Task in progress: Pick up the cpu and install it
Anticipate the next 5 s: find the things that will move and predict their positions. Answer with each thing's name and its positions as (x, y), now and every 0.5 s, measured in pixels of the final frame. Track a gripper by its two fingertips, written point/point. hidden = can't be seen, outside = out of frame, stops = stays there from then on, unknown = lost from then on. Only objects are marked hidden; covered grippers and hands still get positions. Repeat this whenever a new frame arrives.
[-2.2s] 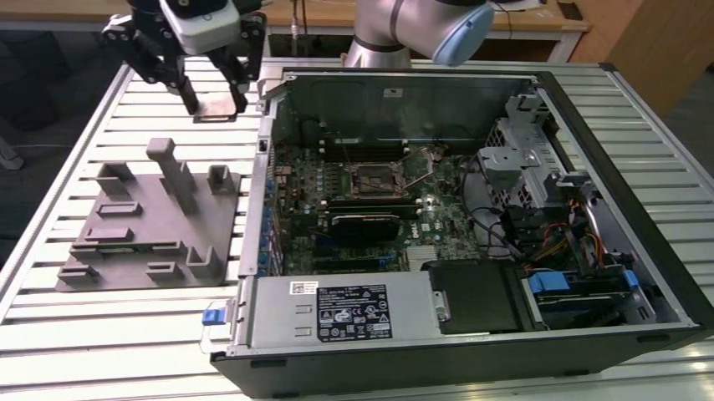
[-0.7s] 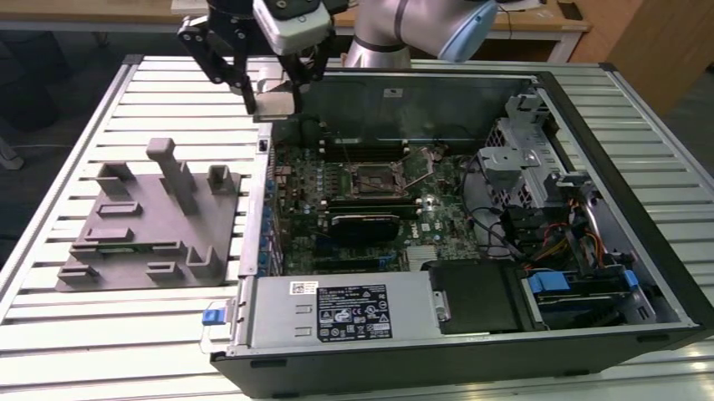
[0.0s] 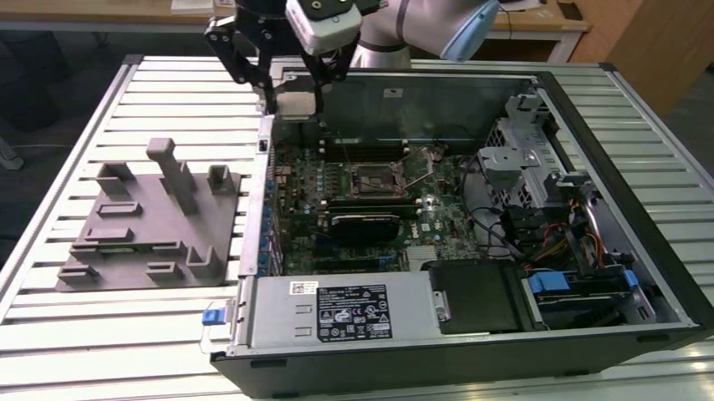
square silver CPU chip: (296, 106) (312, 106) (323, 107) (332, 109) (339, 112) (346, 116) (351, 119) (354, 123) (357, 126) (360, 130) (363, 133)
gripper: (318, 108)/(279, 109) (332, 108)/(292, 109) (345, 109)/(306, 110) (354, 112)/(315, 113) (361, 115)/(322, 116) (366, 117)/(328, 119) (371, 120)/(333, 121) (374, 124)/(337, 125) (377, 127)/(340, 128) (379, 131)/(342, 132) (381, 134)/(346, 135)

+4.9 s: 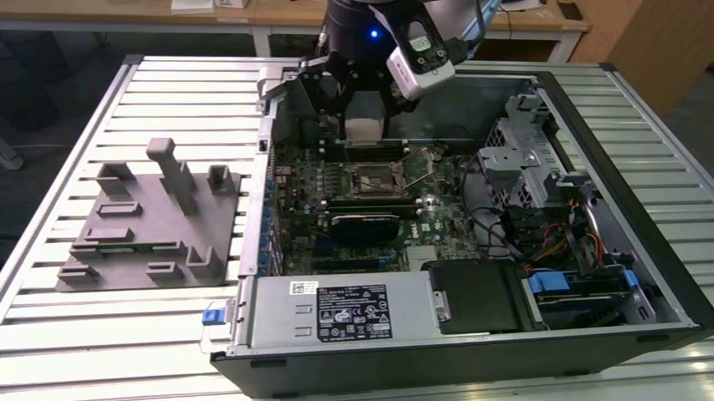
square silver CPU chip: (363, 133) (365, 135) (367, 136) (370, 138) (371, 140) (371, 141) (371, 141) (373, 144) (374, 145) stops
gripper: (381, 134)/(345, 135) (383, 136)/(348, 137) (386, 138)/(351, 139) (387, 140)/(353, 141) (388, 142)/(355, 143) (388, 142)/(355, 143) (388, 143)/(356, 144) (388, 145)/(357, 145) (389, 146)/(358, 147) stops

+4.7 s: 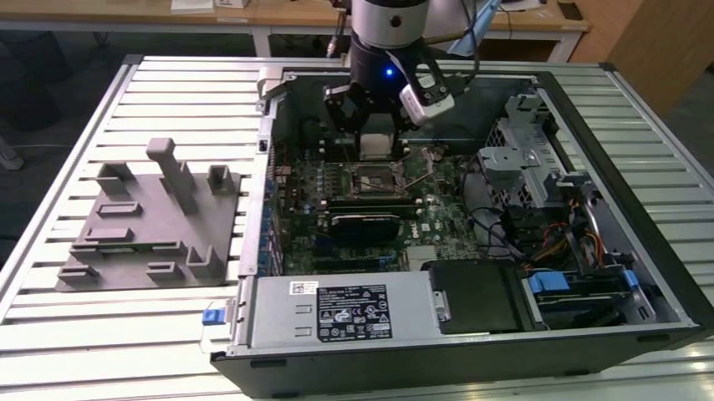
gripper: (391, 148)/(360, 149) (392, 151)/(362, 151) (395, 153)/(365, 154) (396, 156)/(367, 157) (396, 159)/(367, 159) stops

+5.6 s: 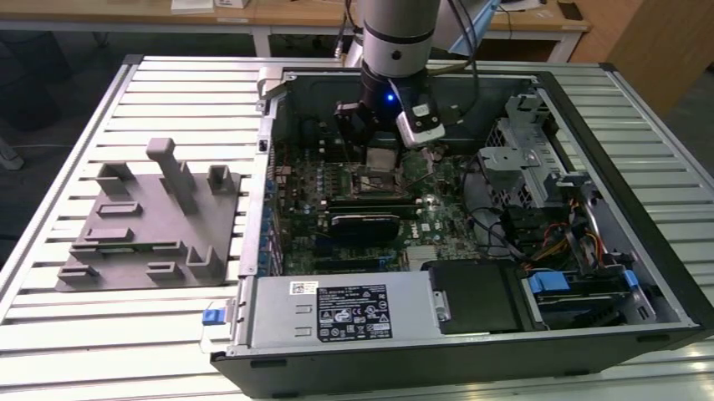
gripper: (395, 164)/(367, 161) (396, 165)/(367, 160) (396, 167)/(369, 160) (396, 168)/(369, 160) (396, 170)/(370, 159) (396, 172)/(371, 159) (396, 173)/(373, 159) (395, 175)/(374, 160) stops

